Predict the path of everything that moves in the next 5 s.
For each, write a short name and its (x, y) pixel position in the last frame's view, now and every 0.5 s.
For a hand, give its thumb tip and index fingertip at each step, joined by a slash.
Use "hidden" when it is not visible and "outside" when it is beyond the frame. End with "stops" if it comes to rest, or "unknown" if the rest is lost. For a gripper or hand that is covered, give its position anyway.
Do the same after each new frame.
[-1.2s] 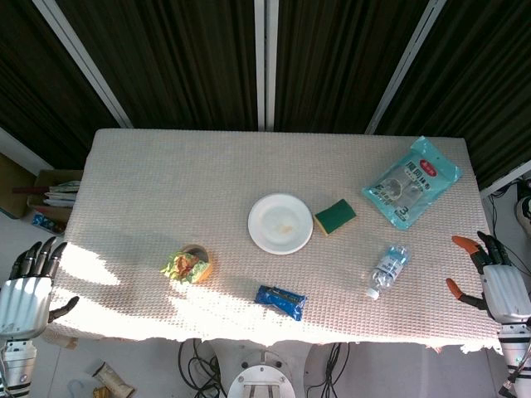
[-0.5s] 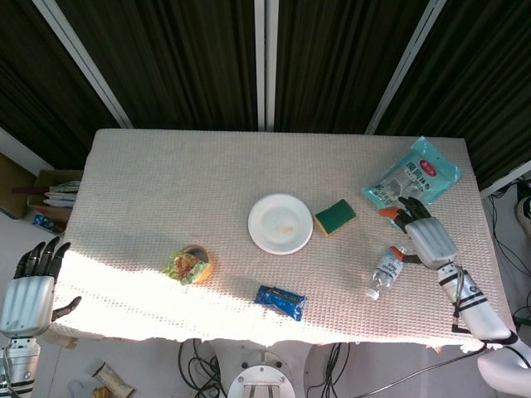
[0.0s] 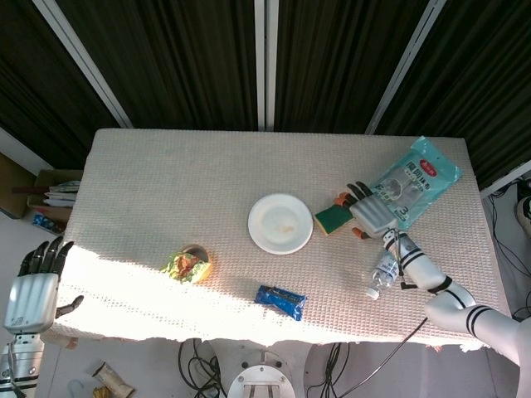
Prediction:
green and yellow sponge: (335, 216) (335, 216) (334, 215) (325, 214) (305, 218) (296, 219) (299, 215) (294, 219) (287, 220) (282, 219) (288, 218)
right robot hand: (353, 230)/(335, 201) (349, 227)/(334, 203) (345, 222)/(333, 202) (334, 219)/(321, 202) (312, 225)/(298, 209) (303, 226)/(288, 211) (306, 223)/(291, 207) (300, 226)/(285, 212) (293, 227)/(278, 213) (289, 227)/(274, 212) (294, 225)/(280, 212)

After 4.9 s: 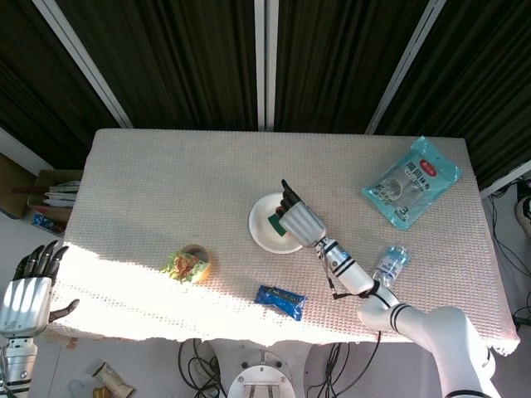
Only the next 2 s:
green and yellow sponge: (286, 218) (294, 220) (311, 220) (342, 215) (347, 216)
right robot hand: (293, 225)/(278, 211) (300, 227)/(286, 214) (318, 228)/(305, 212) (350, 225)/(340, 204) (378, 235)/(371, 189)

